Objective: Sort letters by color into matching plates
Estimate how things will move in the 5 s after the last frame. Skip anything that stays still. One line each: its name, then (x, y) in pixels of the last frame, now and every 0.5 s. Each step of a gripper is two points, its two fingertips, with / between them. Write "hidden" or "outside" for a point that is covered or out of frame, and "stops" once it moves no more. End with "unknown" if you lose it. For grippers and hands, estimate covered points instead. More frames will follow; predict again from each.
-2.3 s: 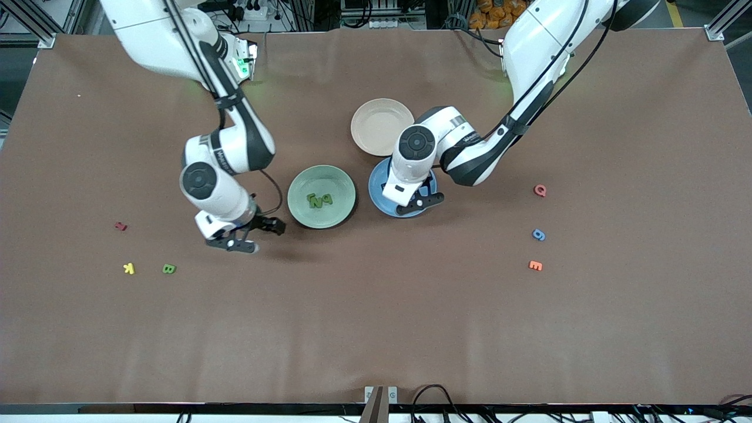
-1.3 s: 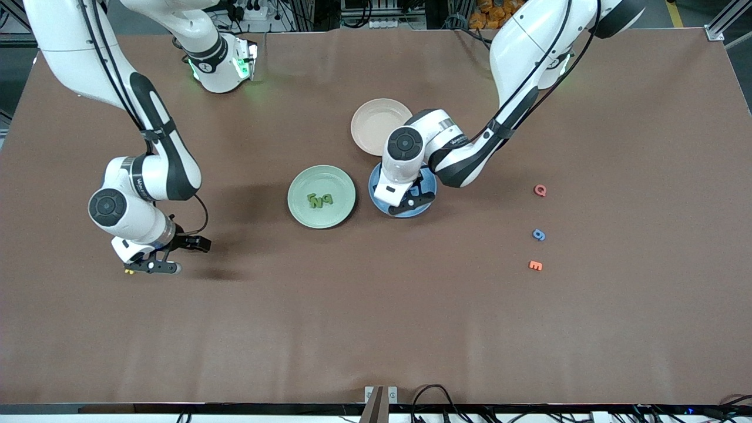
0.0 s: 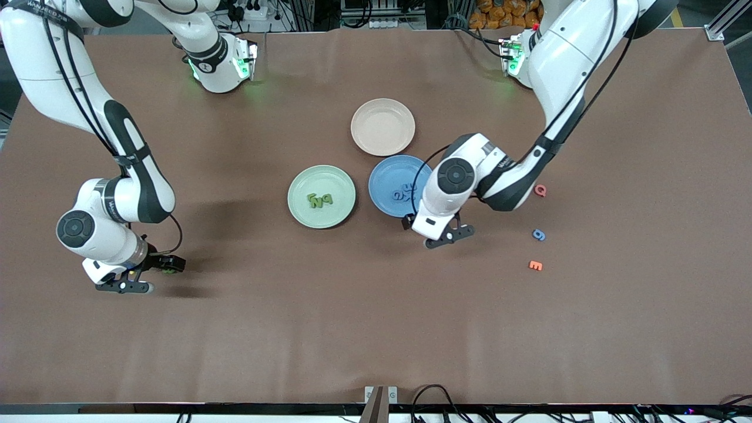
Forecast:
robot's left gripper: (411, 226)/(440, 217) (433, 233)/(463, 225) (453, 240)/(484, 233) (475, 245)/(506, 239) (481, 246)/(512, 241) (491, 250)/(522, 246) (512, 252)/(544, 250) (526, 246)/(558, 245) (528, 234)/(559, 233) stops
robot's right gripper: (149, 267)/(180, 269) (149, 269)/(180, 270) (150, 269)/(180, 271) (155, 270)/(177, 271) (156, 271)/(171, 272) (153, 272)/(165, 273) (153, 272)/(164, 273) (172, 263)/(184, 264) (196, 244)/(208, 244) (236, 224)/(248, 224) (272, 210)/(284, 208)

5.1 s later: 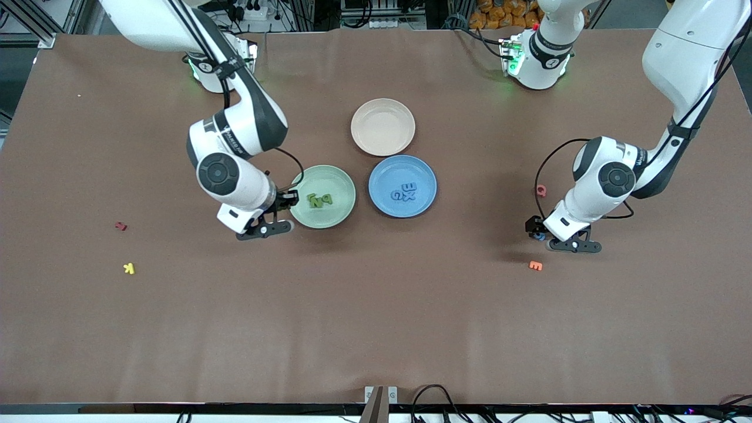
robot's left gripper: (531, 235)/(560, 237) (529, 234)/(556, 236) (530, 235)/(553, 236) (530, 234)/(551, 236) (530, 235)/(550, 236) (531, 235)/(548, 236) (534, 236)/(545, 237) (534, 237)/(545, 238) (525, 241)/(536, 243) (498, 237)/(509, 238) (455, 222)/(466, 221)
robot's right gripper: (276, 208)/(288, 205) (294, 198)/(306, 194) (300, 194)/(313, 190) (290, 197)/(319, 188) (262, 214)/(294, 205) (224, 229)/(257, 221) (158, 242)/(192, 234) (114, 240)/(149, 236) (99, 238)/(133, 239) (94, 234)/(129, 241) (62, 213)/(102, 221)

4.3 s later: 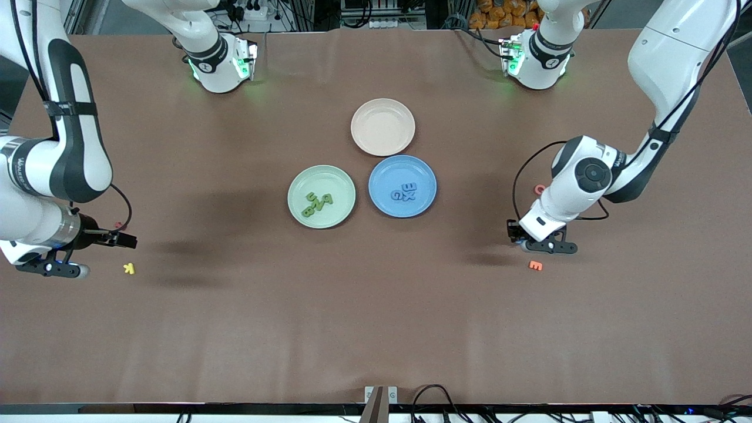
robot's left gripper: (513, 240)/(524, 241) (478, 231)/(489, 231) (439, 215)/(451, 214) (423, 204)/(434, 202) (404, 190)/(415, 188) (396, 185)/(407, 182) (388, 190)/(414, 182) (389, 206)/(419, 198) (404, 223)/(437, 215) (419, 234)/(453, 224) (452, 236)/(490, 228)
robot's right gripper: (99, 240)/(133, 244) (77, 222)/(115, 229) (57, 210)/(98, 217) (40, 188)/(83, 195) (28, 164)/(73, 171) (25, 151)/(70, 157) (21, 160)/(66, 166) (24, 163)/(68, 169) (32, 166)/(78, 170) (40, 172)/(87, 172) (40, 172)/(88, 172)

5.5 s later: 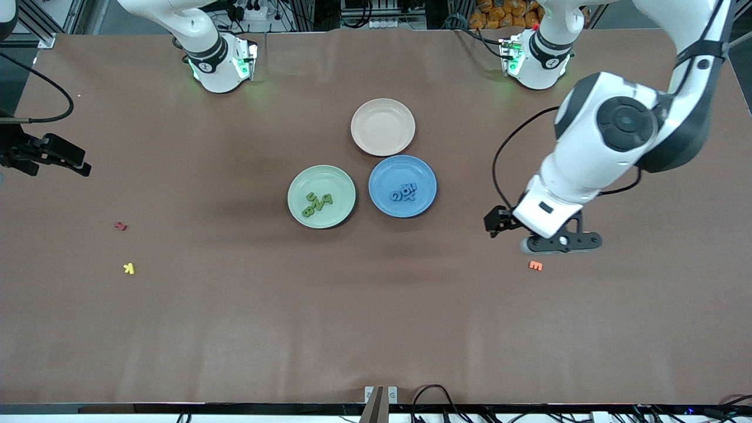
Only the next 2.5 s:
robot's left gripper: (493, 234)/(533, 232) (559, 222)/(604, 224) (603, 199)/(651, 203) (629, 181)/(678, 184) (636, 169)/(686, 172) (633, 163)/(680, 160)

